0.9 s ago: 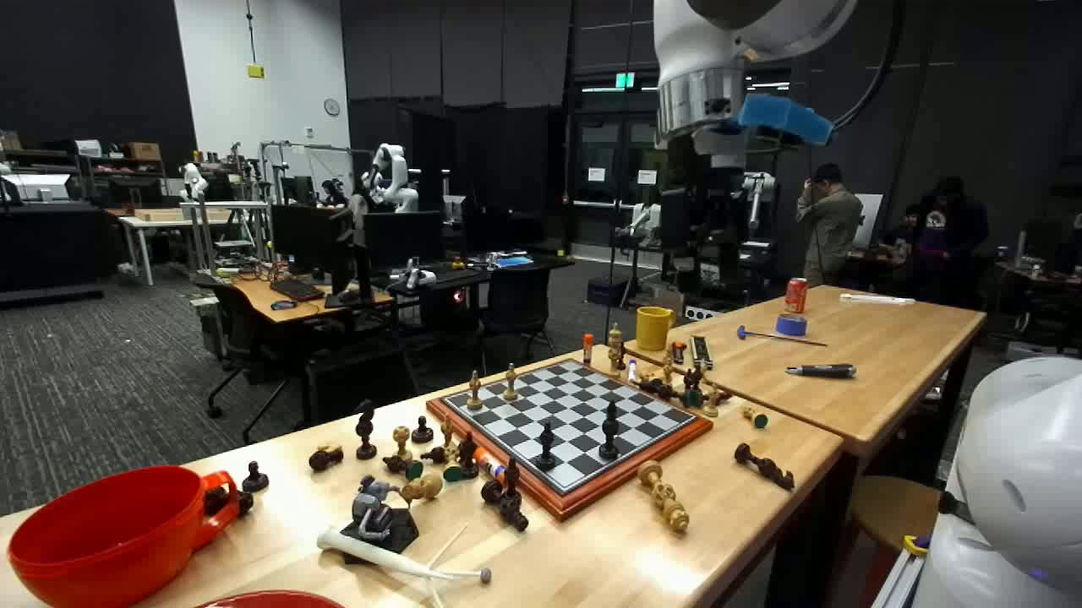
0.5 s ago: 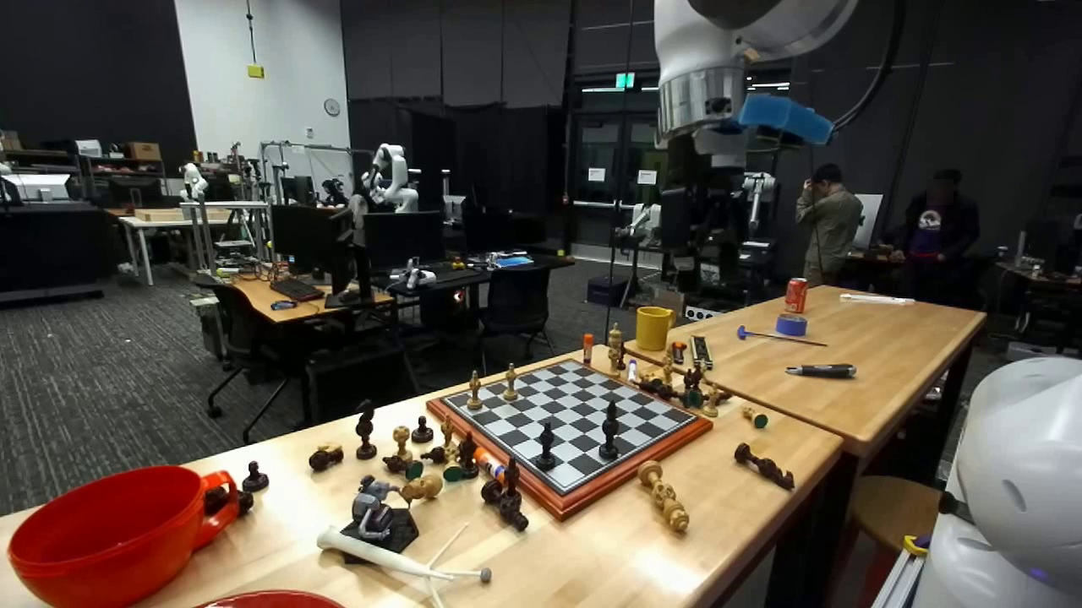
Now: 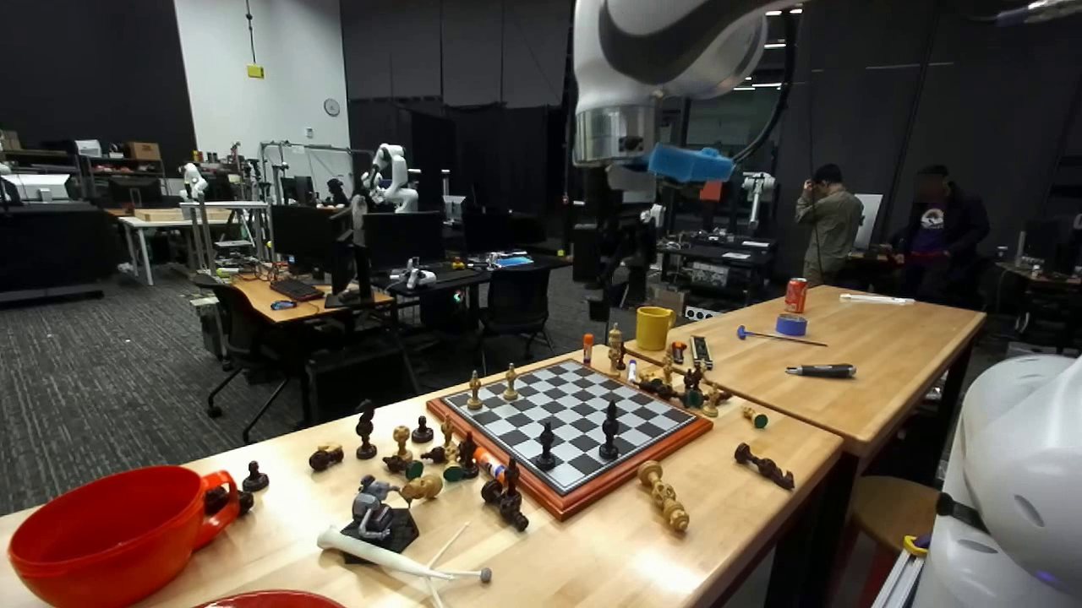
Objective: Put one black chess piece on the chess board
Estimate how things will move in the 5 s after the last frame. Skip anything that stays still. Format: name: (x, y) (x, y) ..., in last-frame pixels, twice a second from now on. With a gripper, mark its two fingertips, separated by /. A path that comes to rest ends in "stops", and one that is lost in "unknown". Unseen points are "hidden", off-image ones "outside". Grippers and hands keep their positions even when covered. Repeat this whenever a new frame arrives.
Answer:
gripper: (637, 305)/(602, 322) (578, 343)/(542, 364) (556, 360)/(522, 382) (516, 398)/(484, 422) (498, 419)/(468, 440) (490, 429)/(466, 447) (484, 446)/(477, 452) (479, 452)/(475, 455) (483, 438)/(464, 452) (484, 428)/(456, 447) (479, 449)/(465, 459)

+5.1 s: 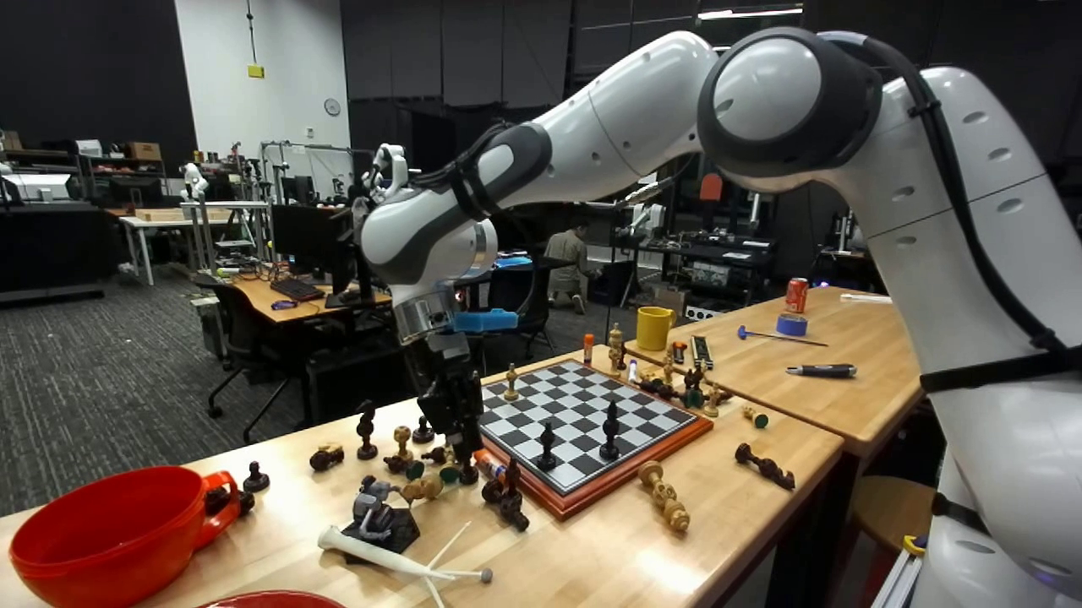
black chess piece: (467, 461) (465, 457) (485, 415) (537, 388) (572, 396) (579, 415) (582, 427) stops
gripper: (478, 450)/(467, 459) (477, 450)/(470, 454) (489, 404)/(483, 407) (552, 369)/(545, 372) (593, 394)/(586, 396) (599, 415)/(591, 417) (593, 422)/(585, 424) stops

